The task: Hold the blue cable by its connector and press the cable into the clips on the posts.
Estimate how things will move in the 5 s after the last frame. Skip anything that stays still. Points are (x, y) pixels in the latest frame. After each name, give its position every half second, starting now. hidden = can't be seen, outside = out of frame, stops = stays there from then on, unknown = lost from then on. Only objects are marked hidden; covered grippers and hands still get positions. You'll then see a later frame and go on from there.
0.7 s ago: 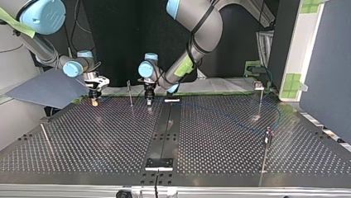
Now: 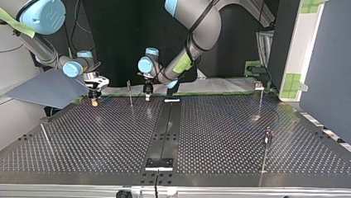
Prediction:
blue cable: (216, 106) (218, 101) stops
robot's left gripper: (148, 98) (140, 95) (143, 89) (134, 83) (131, 81) (130, 81) (130, 79) (127, 81) (137, 84) (144, 80) (144, 77)

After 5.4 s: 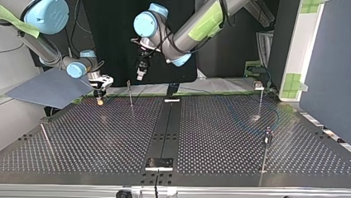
blue cable: (218, 98) (218, 98) (218, 98) (214, 100) (209, 102) (205, 103) (199, 104) (191, 104) stops
robot's left gripper: (140, 76) (141, 74) (145, 69) (152, 60) (166, 52) (177, 42) (187, 33) (193, 28) stops
robot's right gripper: (103, 101) (103, 101) (103, 101) (102, 104) (98, 107) (92, 110) (87, 114) (79, 122) stops

